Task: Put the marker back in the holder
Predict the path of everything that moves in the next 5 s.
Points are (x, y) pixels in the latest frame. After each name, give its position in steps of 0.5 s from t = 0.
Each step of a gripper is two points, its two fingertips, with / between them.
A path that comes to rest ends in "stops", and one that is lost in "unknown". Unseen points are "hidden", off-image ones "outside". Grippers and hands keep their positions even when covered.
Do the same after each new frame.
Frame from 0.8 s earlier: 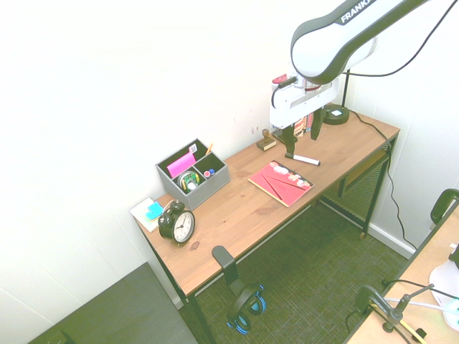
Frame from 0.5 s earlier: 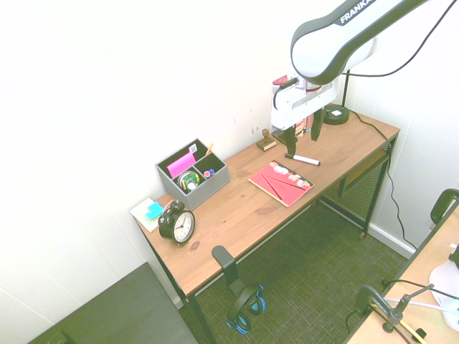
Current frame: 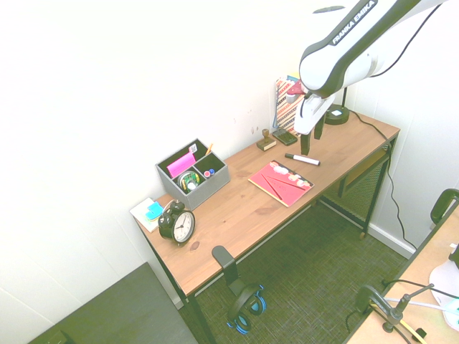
white marker with black cap: (303, 159) (303, 159) (303, 159) (303, 159) (303, 159) (302, 155) (277, 142) (239, 140) (216, 157) (214, 168) (219, 169)
robot gripper: (304, 155)/(317, 139) (309, 161)/(318, 146) (307, 164)/(315, 150) (306, 165)/(313, 153) (308, 163)/(312, 157) (308, 159)/(311, 155) (283, 146)/(287, 143) (241, 142)/(247, 141) (214, 159)/(220, 160) (211, 168)/(216, 169) (218, 167)/(223, 168)

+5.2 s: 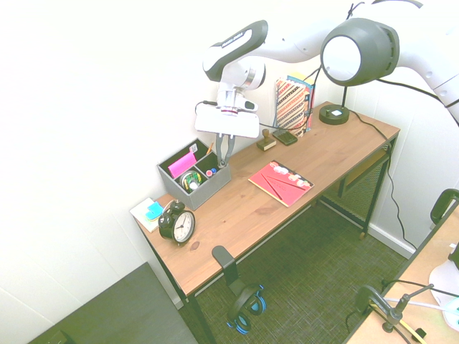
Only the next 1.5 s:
robot gripper: (219, 166)/(225, 167) (215, 157)/(230, 155) (230, 135)/(252, 126) (242, 111)/(263, 98)

